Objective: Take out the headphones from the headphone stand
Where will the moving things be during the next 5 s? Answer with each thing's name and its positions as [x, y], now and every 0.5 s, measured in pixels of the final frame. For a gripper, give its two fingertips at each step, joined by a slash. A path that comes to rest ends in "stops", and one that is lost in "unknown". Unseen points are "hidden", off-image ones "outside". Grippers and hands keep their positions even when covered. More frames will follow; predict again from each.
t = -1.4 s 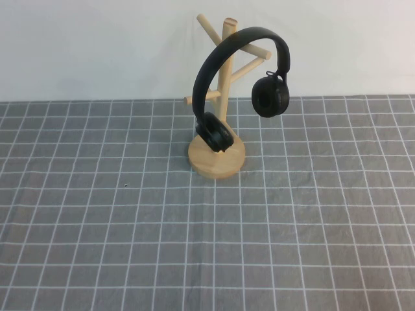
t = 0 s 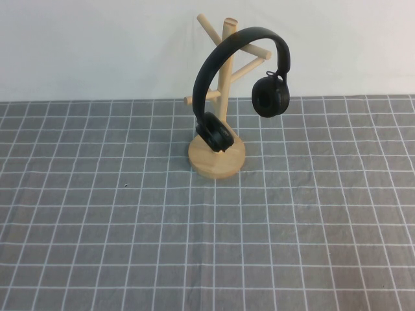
black headphones: [241, 89] [241, 89] [241, 89] [241, 89] [241, 89] [242, 89] [247, 85] [271, 67] [359, 181] [320, 203] [295, 204]
robot's right gripper: outside outside outside [277, 121]/[277, 121] [224, 64]/[249, 77] [207, 49]/[231, 63] [204, 60]/[209, 63] [199, 15]/[203, 17] [318, 140]/[323, 140] [256, 189]/[260, 189] [232, 197]/[236, 197]

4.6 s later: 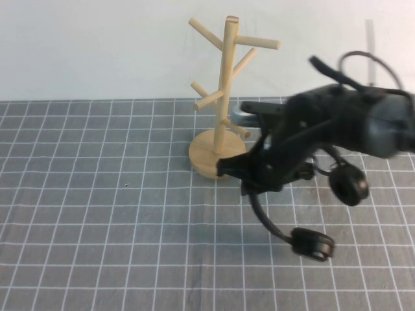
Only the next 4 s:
black headphones: [305, 201] [293, 204] [284, 210] stops
robot's right gripper: [247, 190]/[250, 190] [233, 199]/[237, 199] [243, 205]/[265, 203] [273, 158]/[273, 158] [344, 146]/[344, 146] outside outside outside outside

